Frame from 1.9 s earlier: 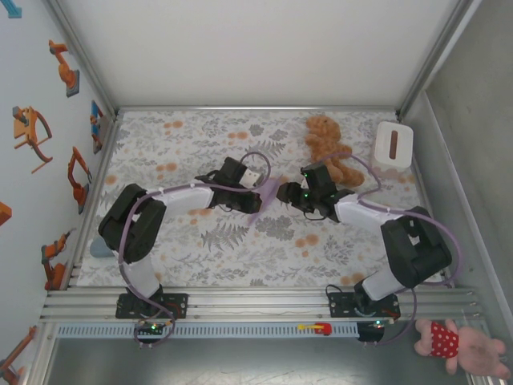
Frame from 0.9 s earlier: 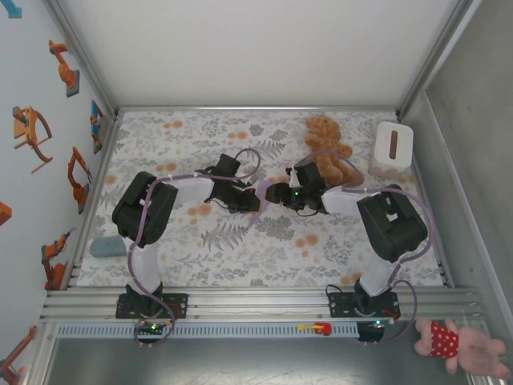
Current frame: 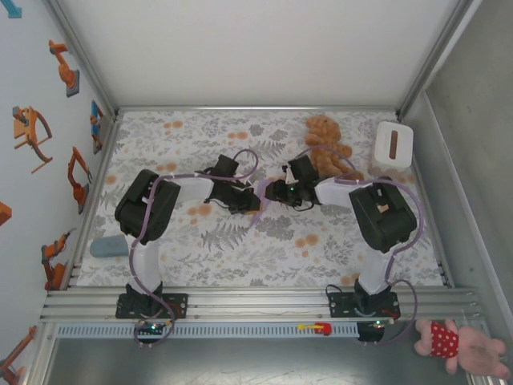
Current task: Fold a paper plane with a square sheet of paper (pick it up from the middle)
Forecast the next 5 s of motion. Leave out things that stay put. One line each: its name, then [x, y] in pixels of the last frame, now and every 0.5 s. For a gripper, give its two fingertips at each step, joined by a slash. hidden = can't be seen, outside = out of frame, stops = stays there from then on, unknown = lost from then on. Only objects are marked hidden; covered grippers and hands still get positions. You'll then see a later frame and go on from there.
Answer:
robot's right gripper: [266, 196]/[276, 199] [265, 196]/[276, 199] [265, 196]/[276, 200] [265, 196]/[276, 200] [265, 196]/[276, 200] [265, 196]/[276, 200] [265, 196]/[276, 200] [266, 197]/[277, 200] [266, 196]/[276, 199] [271, 195]/[280, 197] [262, 196]/[264, 197]

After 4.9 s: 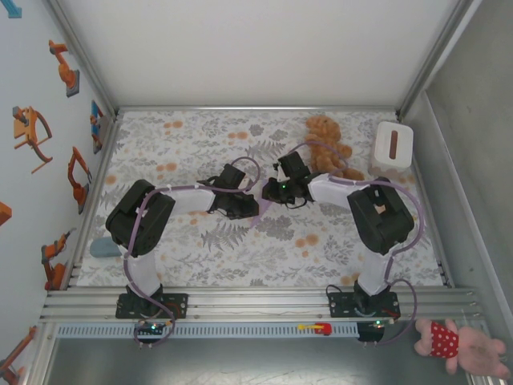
robot's left gripper: [255, 215]/[258, 215] [255, 215]/[258, 215] [255, 215]/[257, 215] [255, 215]/[257, 215] [253, 205]/[256, 204] [259, 213]/[259, 213] [261, 214]/[261, 214] [261, 215]/[261, 215] [257, 220]/[257, 220] [252, 226]/[252, 226] [241, 234]/[241, 234]

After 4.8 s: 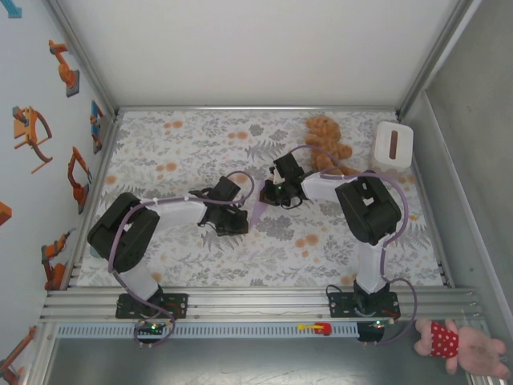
purple folded paper: [261, 200] [251, 205] [246, 208] [246, 208] [247, 208] [247, 208] [248, 209] [251, 209] stops
robot's left gripper: [246, 233]/[246, 233] [245, 220]/[245, 220] [244, 222]/[244, 222] [243, 224]/[243, 224] [243, 224]/[243, 224] [243, 224]/[243, 224] [243, 225]/[243, 225] [244, 225]/[244, 225] [244, 225]/[244, 225] [237, 214]/[246, 210] [194, 199]/[218, 190]
robot's right gripper: [261, 201]/[261, 201] [252, 205]/[252, 205] [247, 209]/[247, 209] [255, 201]/[255, 202] [255, 200]/[255, 200] [247, 207]/[247, 207] [251, 208]/[251, 208] [265, 196]/[265, 196] [275, 190]/[275, 190] [281, 185]/[282, 185] [253, 194]/[271, 197]

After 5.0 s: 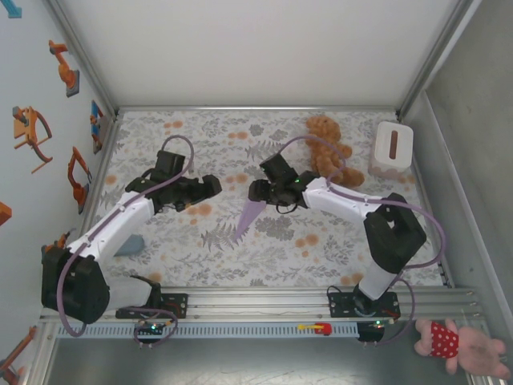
purple folded paper: [252, 210] [252, 212] [251, 212] [248, 209] [242, 202] [236, 196] [236, 202] stops
robot's left gripper: [195, 199]/[218, 190] [185, 200]/[208, 191] [187, 202]/[210, 193] [187, 202]/[210, 193] [187, 202]/[209, 193] [179, 205]/[199, 191] [189, 213]/[208, 199] [213, 211]/[224, 204] [222, 204]/[227, 201] [226, 200]/[226, 200] [220, 203]/[220, 203]
robot's right gripper: [254, 194]/[271, 197] [248, 206]/[266, 210] [253, 208]/[265, 212] [259, 211]/[266, 214] [261, 211]/[261, 211] [242, 191]/[242, 191] [243, 203]/[243, 203] [243, 202]/[243, 202] [243, 202]/[243, 202] [246, 197]/[246, 197] [252, 199]/[252, 199]

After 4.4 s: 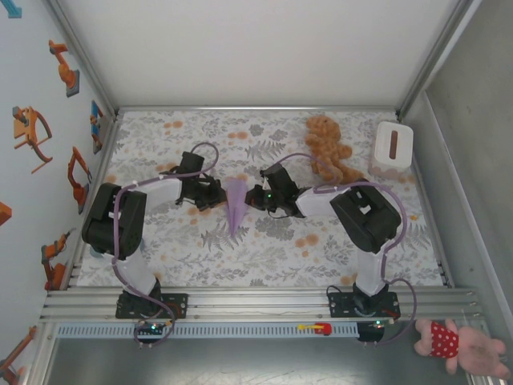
robot's left gripper: [227, 201]/[227, 201] [221, 201]/[221, 201] [217, 206]/[217, 205] [213, 211]/[218, 208] [217, 209]/[224, 205] [228, 218]/[235, 214] [234, 218]/[244, 214] [235, 218]/[247, 215] [235, 218]/[244, 217] [236, 218]/[244, 218] [236, 216]/[239, 216]
robot's right gripper: [245, 200]/[245, 200] [251, 199]/[251, 199] [255, 202]/[255, 202] [255, 204]/[255, 204] [253, 203]/[253, 203] [253, 204]/[253, 204] [252, 203]/[253, 203] [252, 203]/[253, 203] [252, 203]/[253, 203] [252, 203]/[252, 203] [257, 198]/[262, 201]

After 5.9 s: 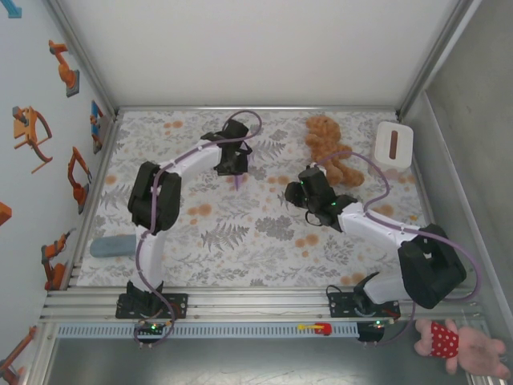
robot's left gripper: [238, 171]/[239, 171] [236, 171]/[241, 171] [234, 172]/[242, 173] [233, 172]/[244, 172] [232, 173]/[245, 173] [225, 152]/[242, 151] [165, 170]/[194, 164] [131, 188]/[160, 179] [129, 187]/[157, 181] [143, 184]/[170, 182] [144, 180]/[171, 179]
robot's right gripper: [290, 190]/[302, 194] [290, 191]/[302, 194] [290, 192]/[300, 195] [289, 193]/[300, 196] [291, 193]/[301, 196] [303, 184]/[315, 187] [343, 171]/[374, 182] [370, 194]/[400, 206] [352, 193]/[380, 198] [348, 179]/[375, 182] [350, 177]/[377, 182]

